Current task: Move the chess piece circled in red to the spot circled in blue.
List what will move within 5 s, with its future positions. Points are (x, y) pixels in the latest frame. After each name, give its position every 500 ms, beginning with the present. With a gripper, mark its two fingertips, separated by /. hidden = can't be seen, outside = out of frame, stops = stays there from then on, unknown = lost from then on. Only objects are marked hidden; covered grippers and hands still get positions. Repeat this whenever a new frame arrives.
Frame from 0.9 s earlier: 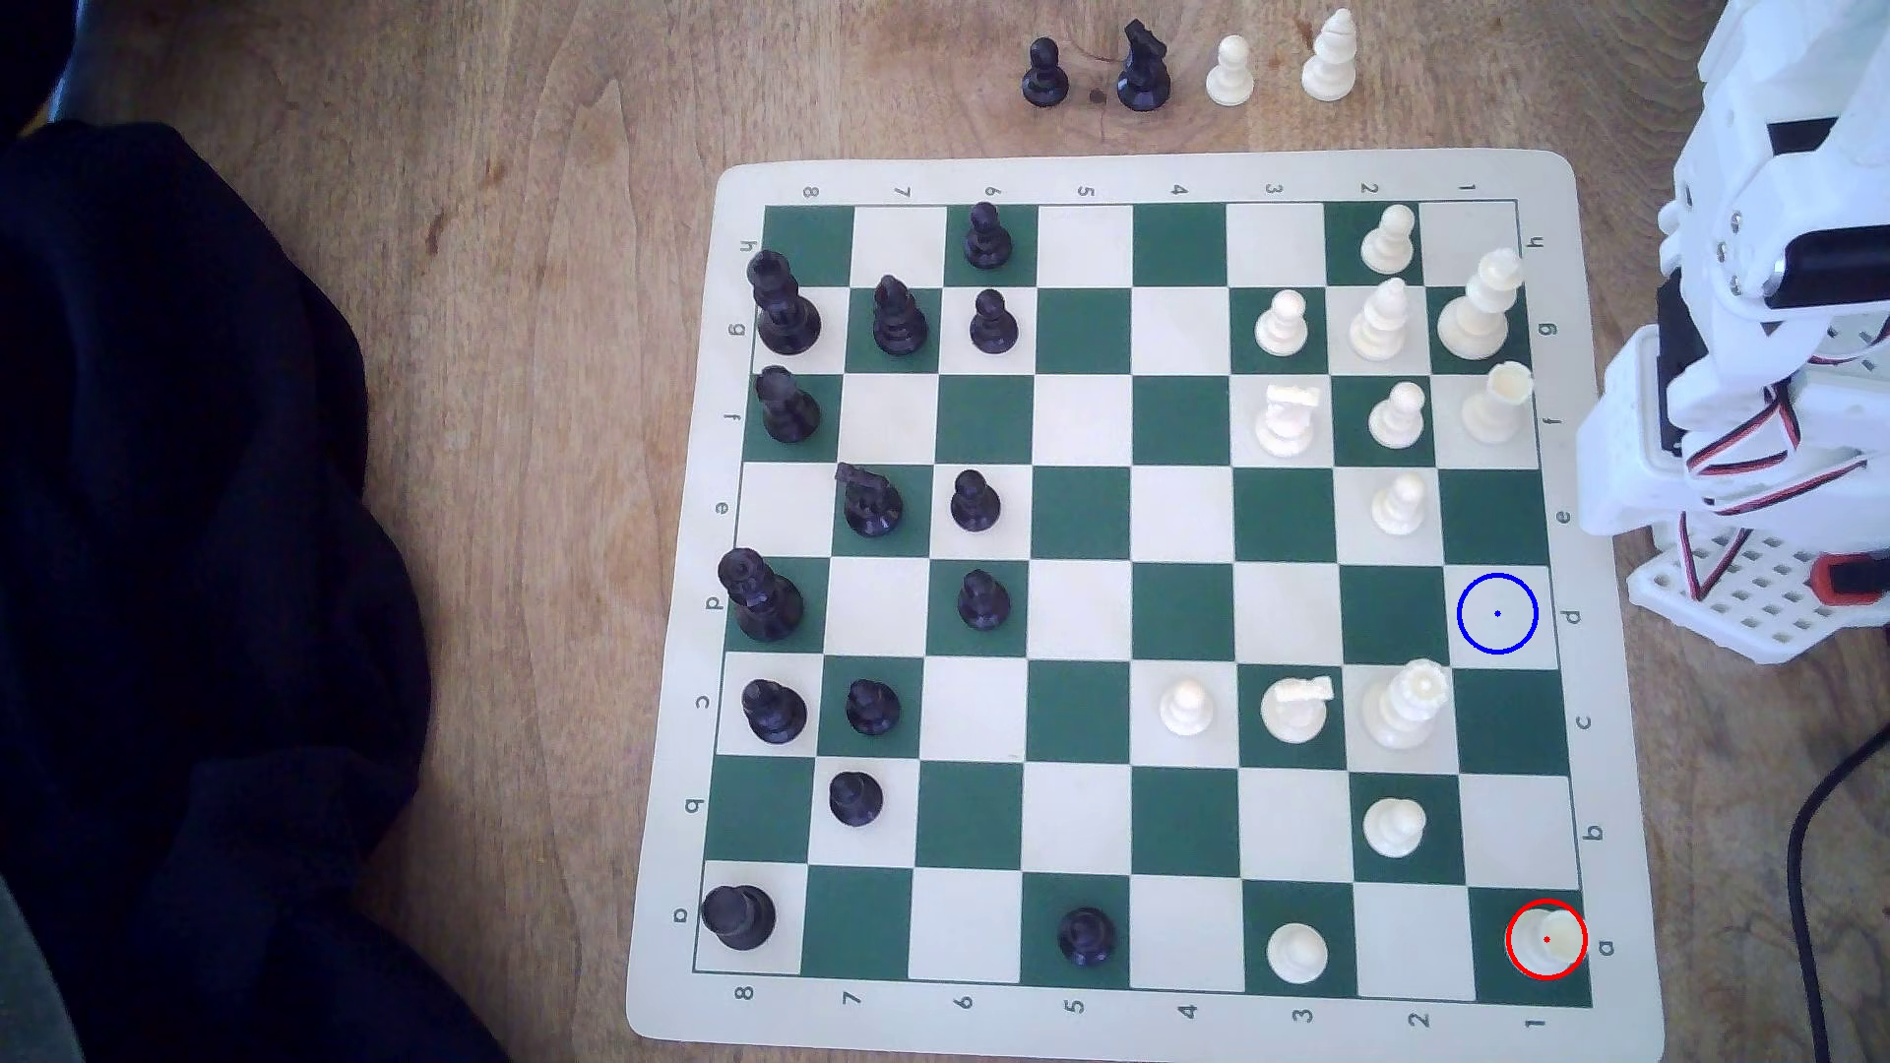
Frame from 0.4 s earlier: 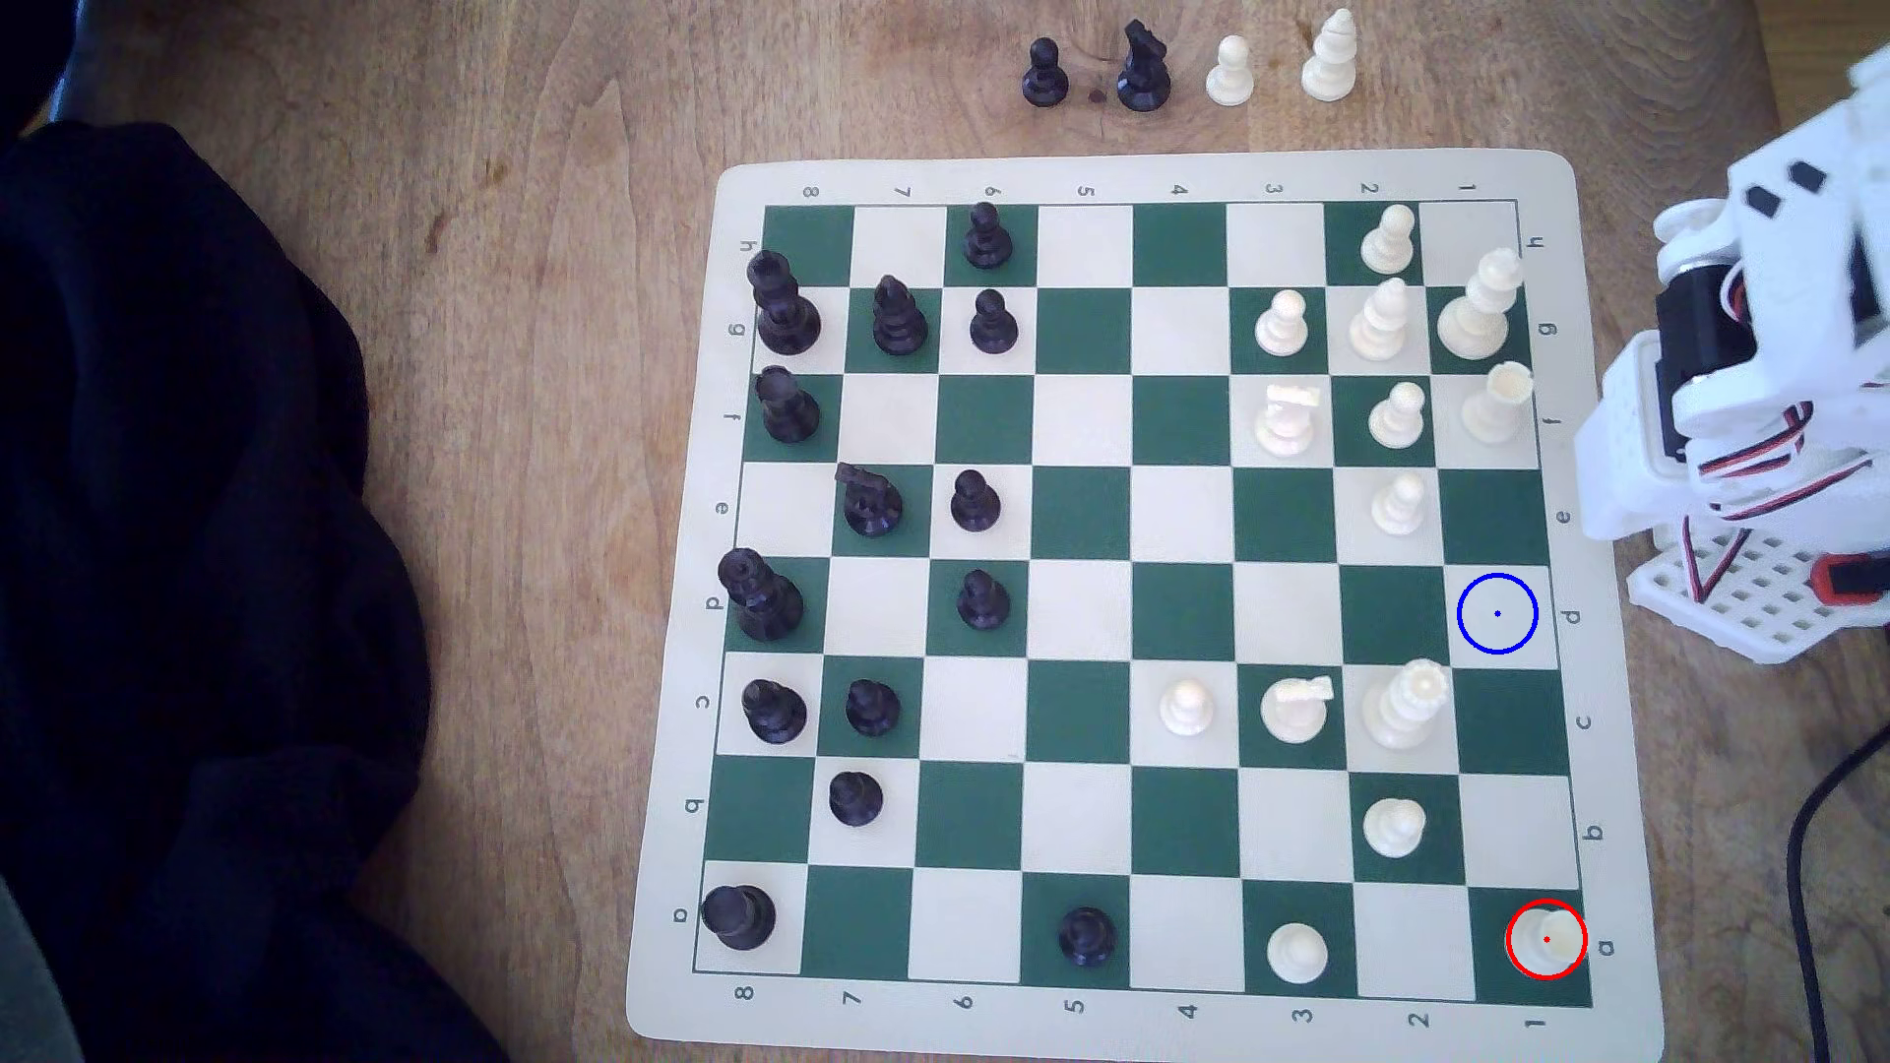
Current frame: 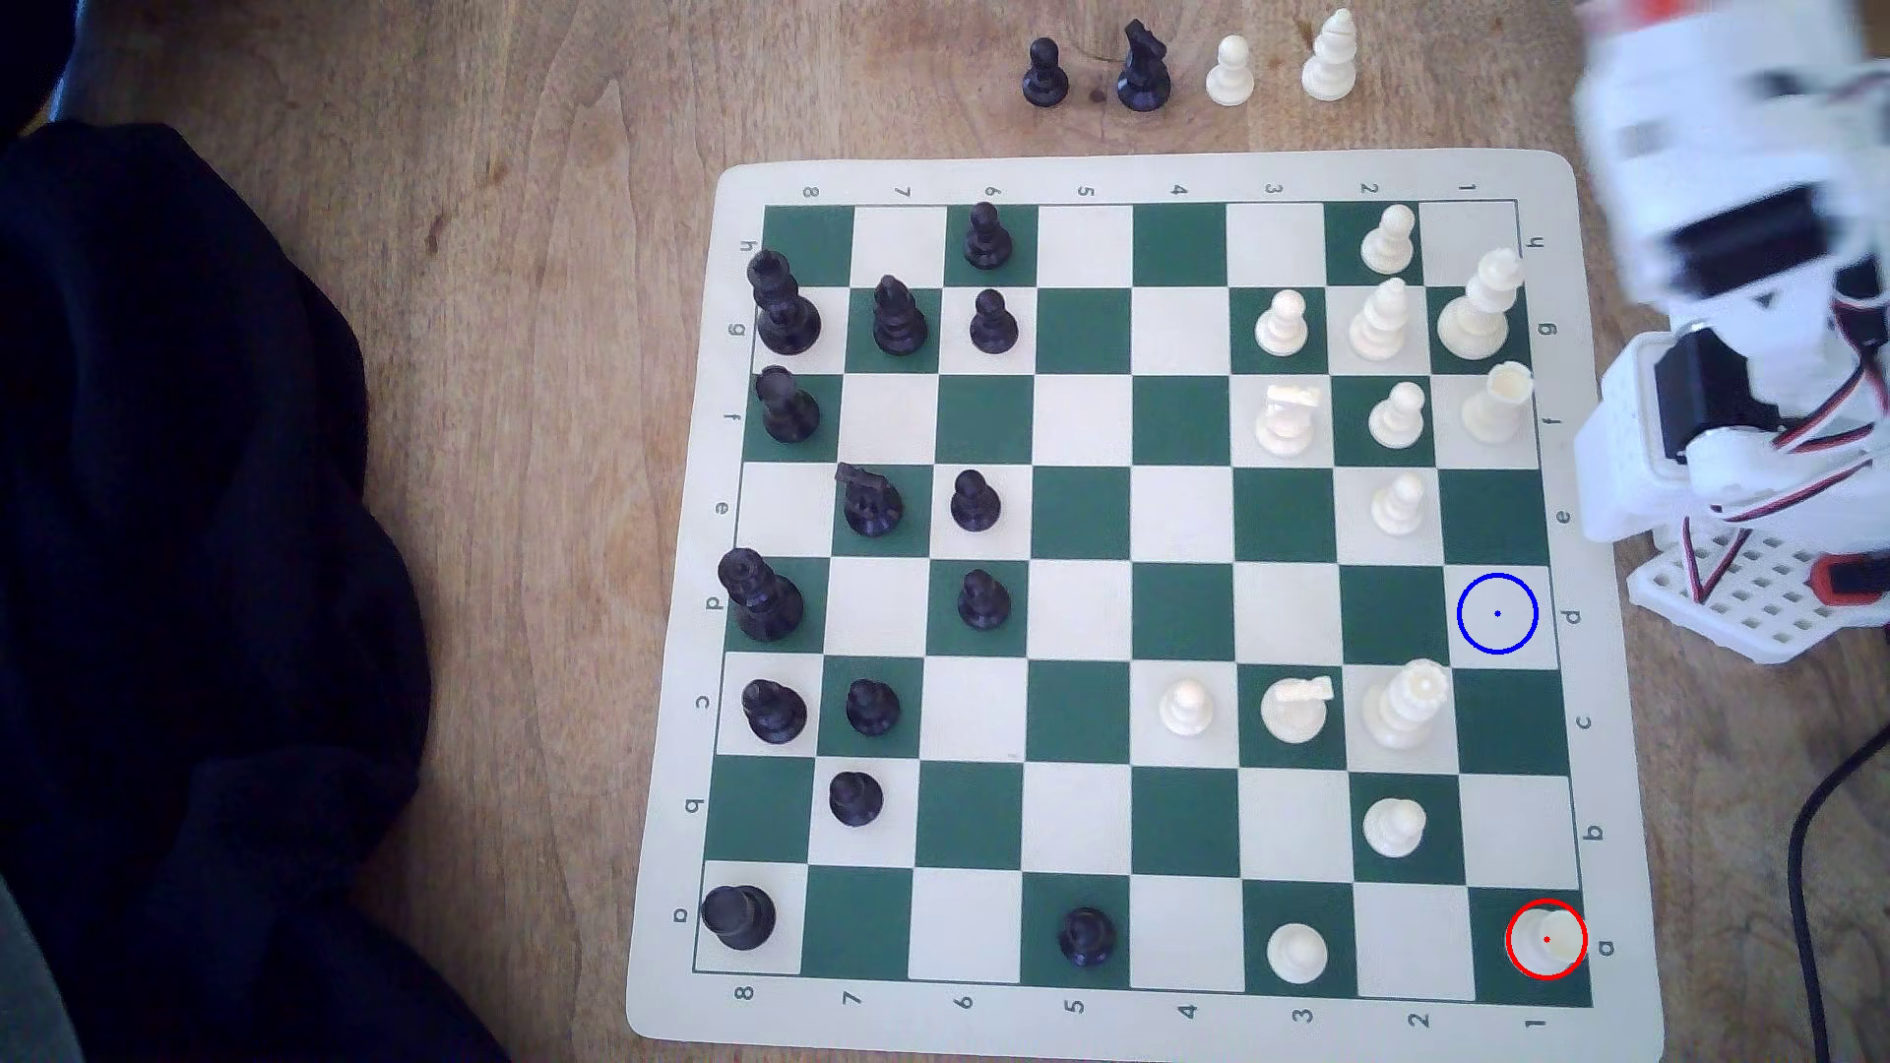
white rook: (1553, 939) (1553, 939) (1553, 939) (1553, 939) (1553, 939) (1553, 939) (1553, 939) (1550, 939) (1562, 915) (1595, 818) hidden
gripper: (1526, 24)/(1525, 23) (1339, 451)/(1339, 451) (1536, 819)/(1511, 801) (1583, 882)/(1536, 862) (1588, 948)/(1535, 925) (1570, 963)/(1524, 943) (1583, 945)/(1541, 928) (1581, 950)/(1541, 932) (1591, 932)/(1564, 919) (1638, 802)/(1610, 790) (1589, 687)/(1565, 672)

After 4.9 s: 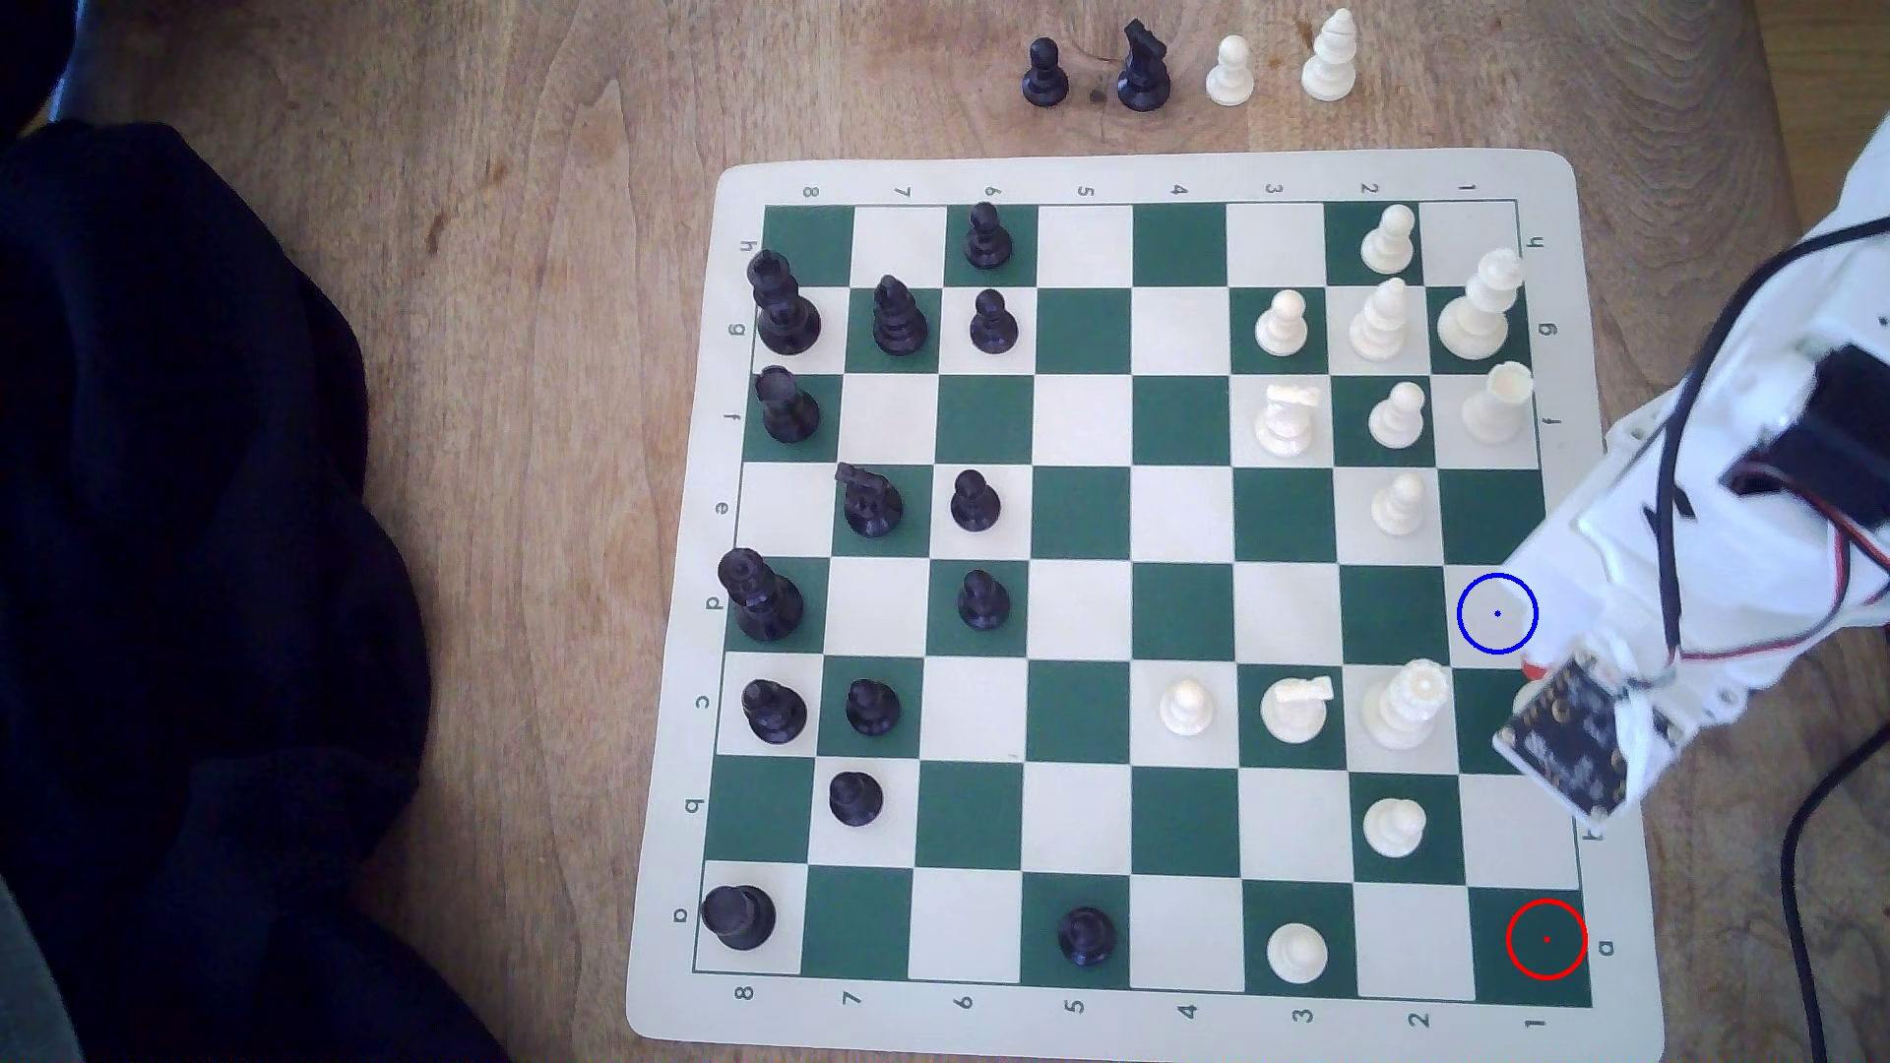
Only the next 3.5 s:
gripper: (1593, 703)/(1569, 689) (1548, 636)/(1527, 620) (1554, 618)/(1532, 603) (1557, 617)/(1536, 602) (1545, 618)/(1523, 603) (1514, 621)/(1493, 606) (1521, 618)/(1500, 603) (1507, 618)/(1458, 581)

